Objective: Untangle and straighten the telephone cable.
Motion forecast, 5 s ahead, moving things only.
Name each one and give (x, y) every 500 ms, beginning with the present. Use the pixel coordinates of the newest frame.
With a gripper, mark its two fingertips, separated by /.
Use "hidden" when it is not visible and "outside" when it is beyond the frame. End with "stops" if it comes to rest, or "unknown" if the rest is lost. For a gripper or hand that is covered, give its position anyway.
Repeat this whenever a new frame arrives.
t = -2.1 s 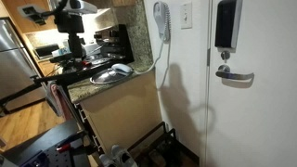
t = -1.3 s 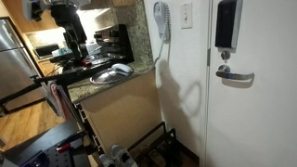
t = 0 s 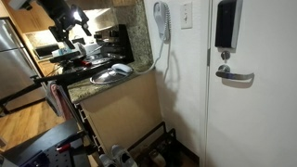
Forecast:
gripper: (90, 36)/(75, 48) (94, 31)/(81, 42) (108, 18)/(98, 31) (125, 18)/(115, 31) (128, 20)/(118, 32) (128, 19)/(118, 31) (128, 20)/(118, 32) (128, 20)/(118, 32) (128, 20)/(118, 32) (128, 20)/(118, 32) (132, 26)/(121, 36)

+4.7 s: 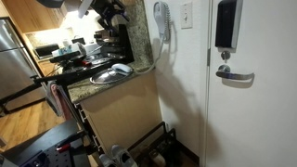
gripper: (129, 21)/(118, 33) (135, 29)/(124, 39) (140, 30)/(131, 38) (142, 31)/(133, 38) (142, 32)/(132, 35) (153, 30)/(143, 33) (154, 32)/(144, 34) (154, 32)/(145, 34) (159, 32)/(149, 34) (162, 38)/(152, 39) (163, 40)/(154, 41)

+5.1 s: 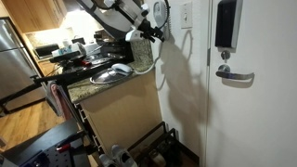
white coiled telephone cable: (162, 40) (162, 40) (162, 40) (162, 40) (162, 40) (162, 40) (162, 40) (162, 40) (161, 39) (159, 35) (161, 36)
gripper: (163, 41)/(154, 41) (162, 42)/(158, 43) (160, 43)/(160, 43) (159, 43)/(157, 43) (163, 42)/(155, 43) (166, 42)/(156, 43) (167, 43)/(158, 44) (164, 44)/(161, 44) (162, 42)/(160, 42) (159, 29)/(158, 30) (166, 32)/(165, 32)

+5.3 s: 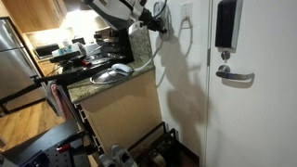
white coiled telephone cable: (162, 37) (164, 35) (162, 33) (158, 32) (157, 32) (156, 31) (154, 30) (152, 26) (152, 23) (152, 24) (149, 27)
white telephone handset: (122, 69) (122, 69) (122, 69) (122, 69) (122, 69) (122, 69) (122, 69) (122, 69) (125, 68) (130, 69) (131, 69)
gripper: (166, 32)/(164, 32) (169, 29)/(168, 29) (166, 22)/(165, 23) (161, 19)/(160, 20) (160, 20)/(159, 21) (158, 18)/(157, 18) (154, 18)/(154, 19) (152, 11)/(151, 13) outside outside/(152, 1) (148, 2)/(147, 3)

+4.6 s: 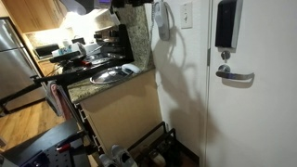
white coiled telephone cable: (152, 24) (149, 27) (147, 31) (145, 34) (142, 37) (155, 55) (161, 67) stops
gripper: outside/(152, 1) (145, 2)/(145, 4) (138, 3)/(138, 4) (135, 12)/(134, 13) (132, 19)/(131, 20) (131, 23)/(130, 26) (136, 21)/(133, 27) (143, 22)/(138, 29) stops

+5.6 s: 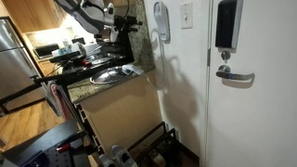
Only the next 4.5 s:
gripper: (142, 24)/(137, 31) (138, 26)/(134, 33) (139, 34)/(133, 39) (139, 39)/(132, 44) (136, 43)/(128, 49) (135, 48)/(126, 54) (136, 53)/(127, 59) (136, 53)/(127, 59) (136, 54)/(126, 60) (130, 56)/(120, 62)

